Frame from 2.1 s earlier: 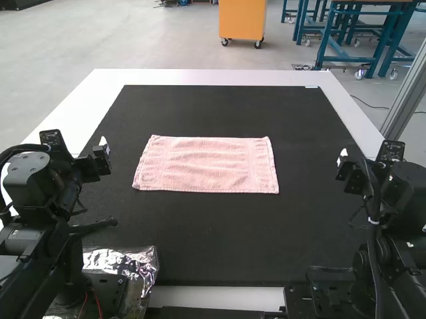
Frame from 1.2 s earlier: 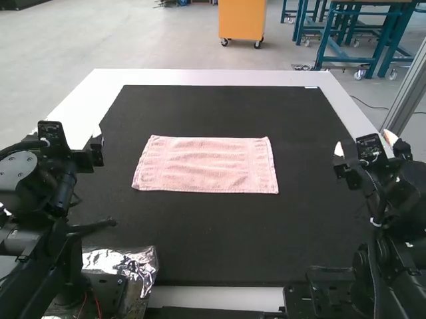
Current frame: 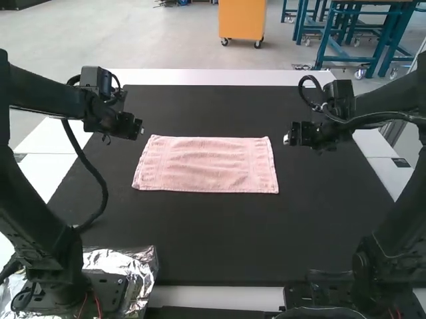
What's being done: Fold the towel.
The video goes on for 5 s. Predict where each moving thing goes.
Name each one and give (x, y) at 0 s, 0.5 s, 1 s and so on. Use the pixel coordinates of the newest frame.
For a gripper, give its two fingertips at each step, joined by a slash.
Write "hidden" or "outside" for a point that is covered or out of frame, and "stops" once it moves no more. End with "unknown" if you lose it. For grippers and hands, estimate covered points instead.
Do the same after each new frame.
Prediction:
pink towel: (206, 164) (206, 164) (206, 164) (206, 164) (205, 164) (205, 164) (206, 163) (206, 165) (206, 175) stops
robot's left gripper: (112, 128)/(140, 132) (126, 136)/(152, 136) (130, 140)/(154, 140) (131, 148)/(155, 147) (146, 147)/(146, 147) (145, 147)/(145, 147) (142, 136)/(142, 136) (137, 138)/(137, 138) (133, 157)/(133, 157) (123, 171)/(137, 170) (112, 158)/(139, 154)
robot's right gripper: (285, 139)/(310, 139) (263, 140)/(286, 138) (258, 138)/(280, 135) (259, 143)/(280, 140) (263, 144)/(263, 144) (263, 143)/(263, 143) (270, 131)/(270, 131) (275, 138)/(275, 138) (277, 162)/(277, 162) (272, 174)/(284, 174) (266, 159)/(289, 158)

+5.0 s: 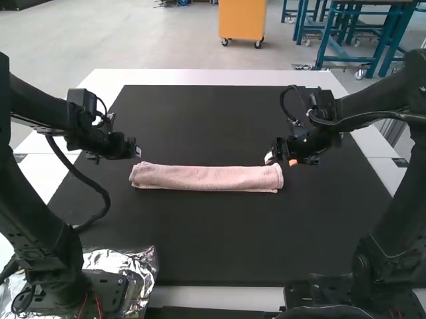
pink towel: (206, 177) (206, 177) (207, 175) (207, 169) (194, 168) (180, 171) (173, 172) (171, 172) stops
robot's left gripper: (112, 158)/(139, 154) (112, 156)/(139, 151) (113, 155)/(139, 149) (113, 146)/(139, 140) (112, 143)/(138, 137) (86, 138)/(114, 132) stops
robot's right gripper: (266, 159)/(289, 158) (261, 168)/(282, 167) (266, 179)/(266, 179) (266, 164)/(266, 164) (225, 145)/(225, 145) (183, 161)/(183, 161) (162, 161)/(162, 161) (136, 165)/(150, 161) (148, 122)/(148, 121) (160, 149)/(160, 149) (155, 162)/(155, 162)

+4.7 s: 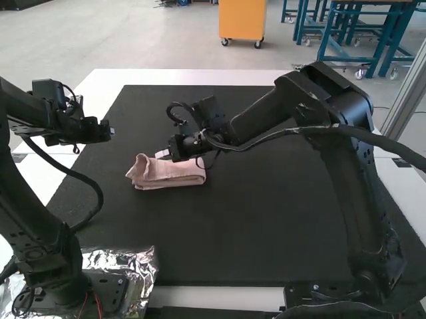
robot's left gripper: (83, 138)/(111, 133) (83, 136)/(111, 131) (83, 136)/(111, 131) (84, 138)/(112, 132) (86, 139)/(113, 133) (100, 115)/(128, 109) (95, 65)/(127, 61) (36, 1)/outside (17, 25)/(63, 25) (50, 63)/(92, 70) (77, 120)/(114, 122)
robot's right gripper: (156, 153)/(156, 153) (153, 161)/(153, 161) (150, 167)/(150, 167) (144, 171)/(144, 171) (145, 170)/(145, 170) (164, 114)/(181, 115) (214, 4)/(239, 6) outside (398, 34)/outside (385, 55)/outside (344, 122)/(387, 123)

